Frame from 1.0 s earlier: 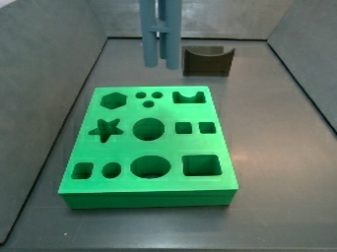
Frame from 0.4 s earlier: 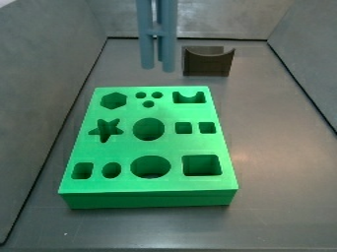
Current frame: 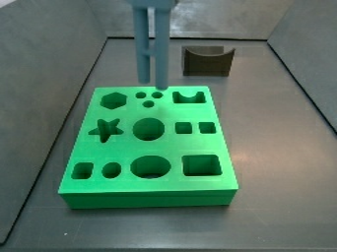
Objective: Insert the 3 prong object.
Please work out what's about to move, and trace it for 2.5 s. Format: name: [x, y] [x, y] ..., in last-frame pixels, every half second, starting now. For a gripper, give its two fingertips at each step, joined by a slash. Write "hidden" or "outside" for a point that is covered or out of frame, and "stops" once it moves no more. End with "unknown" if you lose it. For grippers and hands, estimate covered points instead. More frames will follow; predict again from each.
blue three-prong peg: [152, 33] [138, 38] [147, 52] [148, 52] [145, 58] [153, 66]
gripper: outside [148, 19]/[127, 15] [154, 37]/[138, 31] [151, 39]/[136, 31] [151, 41]/[136, 34] [160, 64]/[146, 57]

